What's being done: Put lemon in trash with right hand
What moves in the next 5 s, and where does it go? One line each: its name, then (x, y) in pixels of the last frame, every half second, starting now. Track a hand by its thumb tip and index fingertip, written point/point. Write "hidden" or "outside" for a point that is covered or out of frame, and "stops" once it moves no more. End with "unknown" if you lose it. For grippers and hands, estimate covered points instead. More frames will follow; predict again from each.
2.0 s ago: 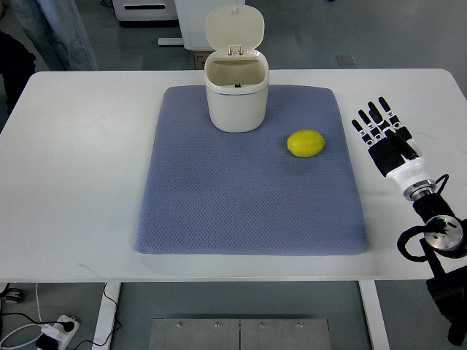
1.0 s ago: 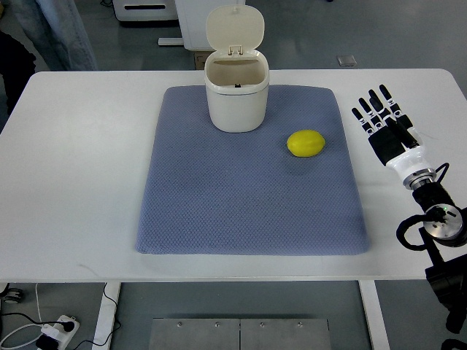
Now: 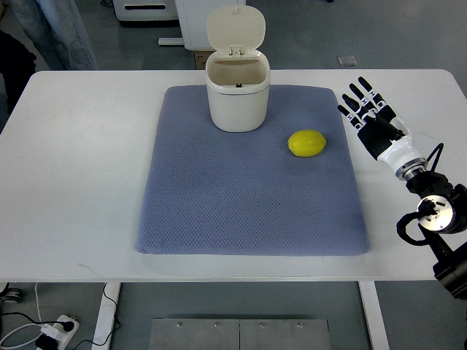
yellow lemon: (306, 144) (306, 144) (306, 144) (304, 144) (301, 144) (299, 144) (300, 143) (300, 144) (297, 147) (311, 113) (305, 57)
black and white five-fingered robot hand: (366, 117)/(360, 77) (334, 125)/(342, 82) (303, 132)/(324, 86) (295, 139)/(319, 93) (292, 145)/(316, 102) (289, 152)/(314, 110) (287, 156)/(312, 114) (286, 156)/(307, 119) (287, 154)/(297, 129) (300, 120)/(307, 97) (292, 64)/(300, 39)

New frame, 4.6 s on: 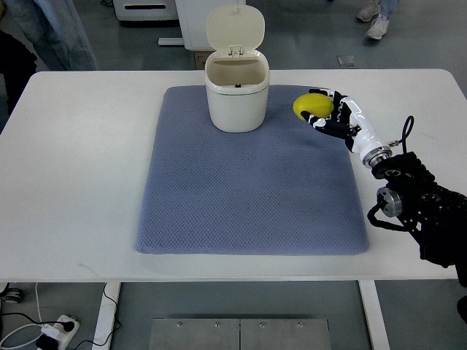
yellow lemon: (313, 107) (303, 48) (254, 37) (262, 40) (256, 51) (252, 56) (252, 55) hidden hidden hidden hidden
black and white five-fingered robot hand: (302, 114)/(309, 90) (291, 55)/(299, 30) (241, 48)/(246, 20) (249, 51)/(254, 22) (244, 64)/(247, 35) (240, 69)/(243, 40) (238, 73)/(245, 33) (232, 84)/(249, 21) (234, 82)/(254, 24) (265, 75)/(286, 25) (308, 81)/(323, 41)

